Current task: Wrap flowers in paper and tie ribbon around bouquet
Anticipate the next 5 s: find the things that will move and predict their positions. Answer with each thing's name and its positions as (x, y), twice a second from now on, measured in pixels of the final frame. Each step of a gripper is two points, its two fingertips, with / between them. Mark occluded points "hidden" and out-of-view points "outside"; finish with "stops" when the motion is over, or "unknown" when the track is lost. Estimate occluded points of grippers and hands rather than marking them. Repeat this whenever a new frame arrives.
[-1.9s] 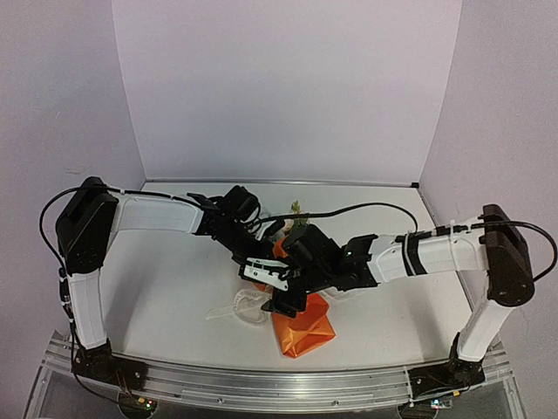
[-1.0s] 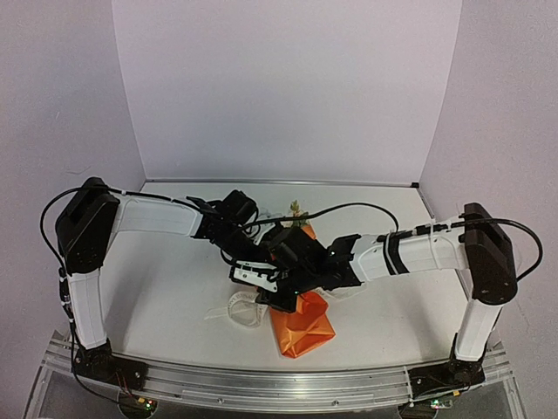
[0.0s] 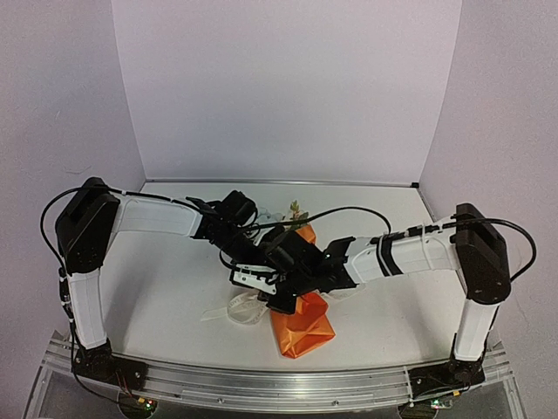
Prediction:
orange wrapped bouquet: (288, 279) (287, 279) (288, 278) (296, 272) (301, 273) stops
cream printed ribbon: (271, 299) (274, 293) (281, 287) (291, 284) (300, 287) (306, 288) (307, 290) (305, 291) (304, 292) (306, 291) (309, 289)
left gripper: (273, 281)/(270, 284) (273, 277)/(270, 280) (273, 276)/(270, 278) (270, 275)/(268, 278) (279, 274)/(276, 277) (286, 286)/(283, 289) (290, 292)/(288, 295) (292, 291)/(289, 294) (293, 289)/(291, 292) (291, 290)/(289, 292) (286, 291)/(283, 294)
right gripper: (264, 304)/(266, 300) (277, 294)/(279, 291) (293, 286)/(295, 283) (310, 282)/(313, 279) (328, 289)/(330, 285) (338, 292)/(339, 285) (333, 295)/(333, 284) (318, 292)/(316, 282) (312, 288)/(309, 282) (314, 281)/(311, 277) (325, 274)/(322, 270)

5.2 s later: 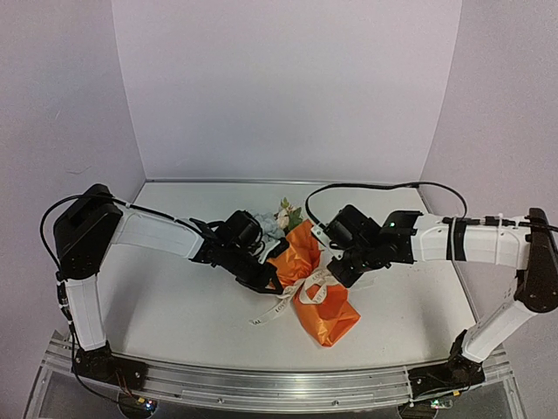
orange wrapped bouquet: (302, 273) (307, 273) (296, 277) (289, 277) (289, 277) (289, 277) (289, 277) (288, 277) (286, 277) (278, 276) (275, 275)
cream printed ribbon: (310, 289) (318, 288) (303, 298) (296, 298) (296, 298) (295, 298) (294, 297) (295, 294) (296, 291) (291, 290) (287, 287)
left gripper: (283, 292)/(281, 294) (283, 291)/(281, 294) (271, 285)/(269, 287) (262, 283)/(259, 285) (261, 285)/(258, 287) (259, 286)/(256, 288) (257, 288)/(254, 290) (253, 284)/(250, 287) (247, 280)/(245, 284) (235, 277)/(234, 280) (226, 260)/(225, 264)
right gripper: (330, 271)/(327, 267) (342, 277)/(340, 272) (324, 304)/(323, 299) (315, 304)/(312, 295) (307, 309)/(303, 297) (293, 317)/(290, 309) (291, 318)/(289, 312) (324, 311)/(321, 306) (351, 307)/(348, 301) (355, 311)/(352, 305) (357, 313)/(354, 308)

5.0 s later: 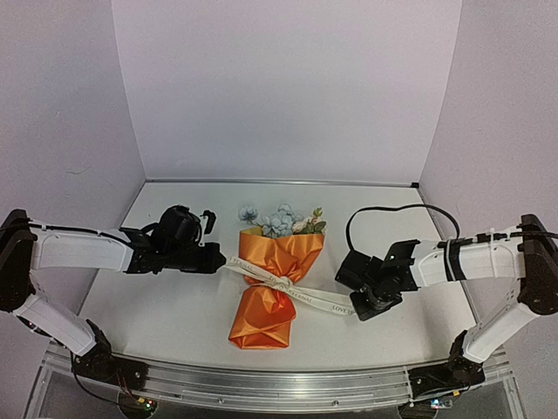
cream printed ribbon: (287, 287) (290, 290) (293, 293) (295, 295) stops
left gripper: (226, 259)/(225, 263) (229, 269)/(228, 272) (232, 279)/(230, 283) (238, 279)/(236, 283) (249, 262)/(248, 267) (261, 245)/(259, 250) (244, 269)/(243, 273) (238, 290)/(237, 294) (243, 293)/(243, 297) (246, 293)/(246, 297) (248, 293)/(248, 297)
right gripper: (357, 313)/(354, 308) (358, 315)/(353, 307) (359, 317)/(351, 305) (358, 317)/(350, 303) (356, 314)/(347, 300) stops

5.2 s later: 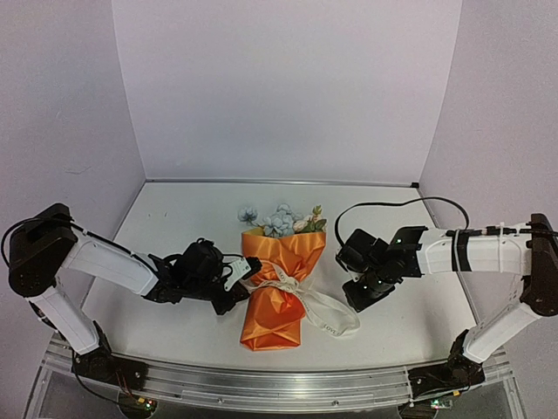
cream printed ribbon: (300, 294) (298, 294) (296, 293) (294, 292) (289, 291) (286, 291) stops
left gripper: (249, 293)/(248, 297) (244, 293)/(243, 296) (238, 293)/(237, 296) (232, 292)/(231, 296) (219, 298)/(216, 305) (215, 294)/(213, 299) (211, 285)/(208, 291) (214, 266)/(209, 277) (224, 270)/(220, 279) (234, 274)/(232, 280) (238, 275)/(236, 281)
right gripper: (357, 312)/(347, 298) (357, 310)/(348, 296) (357, 309)/(348, 295) (357, 308)/(349, 294) (332, 307)/(319, 299) (320, 308)/(305, 300) (318, 300)/(304, 290) (318, 304)/(305, 294) (317, 302)/(307, 293) stops

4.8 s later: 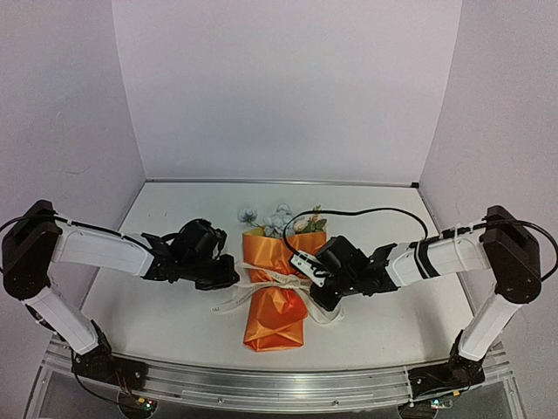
orange wrapped bouquet: (279, 275) (282, 275) (285, 276) (288, 277) (291, 279) stops
left gripper: (240, 276)/(238, 281) (237, 273)/(234, 280) (233, 271)/(230, 279) (230, 268)/(226, 278) (228, 270)/(225, 278) (227, 272)/(224, 279) (228, 274)/(226, 280) (228, 274)/(226, 280) (228, 274)/(226, 280) (227, 269)/(224, 276) (227, 263)/(222, 273)
right gripper: (315, 298)/(310, 292) (317, 299)/(313, 293) (319, 301)/(315, 295) (322, 303)/(317, 298) (330, 305)/(324, 297) (339, 308)/(331, 297) (339, 293)/(331, 282) (334, 299)/(324, 291) (334, 302)/(323, 296) (329, 299)/(318, 293) (320, 296)/(310, 289)

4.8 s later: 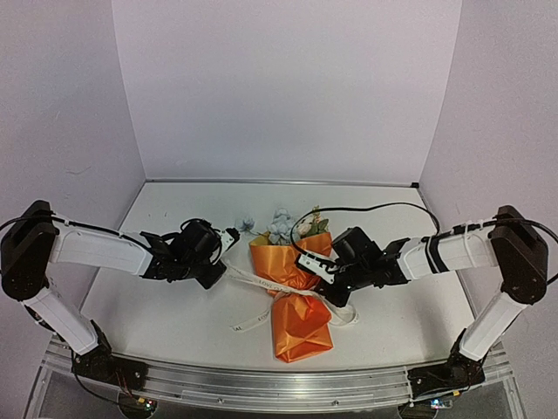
orange wrapped bouquet: (294, 282) (291, 282) (294, 282) (294, 282) (292, 282) (288, 282) (281, 285) stops
cream printed ribbon: (291, 298) (288, 298) (292, 300) (293, 300) (293, 300) (289, 300) (285, 302) stops
left gripper: (227, 265)/(223, 272) (241, 266)/(233, 278) (290, 286)/(281, 294) (294, 294)/(288, 300) (293, 299)/(289, 304) (286, 299)/(282, 304) (277, 301)/(274, 306) (276, 295)/(269, 302) (261, 289)/(252, 299) (232, 289)/(226, 298) (235, 298)/(231, 305)
right gripper: (325, 298)/(314, 290) (315, 295)/(308, 289) (318, 293)/(313, 287) (318, 292)/(314, 287) (320, 291)/(316, 286) (328, 287)/(324, 282) (342, 282)/(339, 278) (346, 286)/(344, 278) (350, 295)/(347, 282) (351, 308)/(347, 291) (344, 310)/(339, 292)

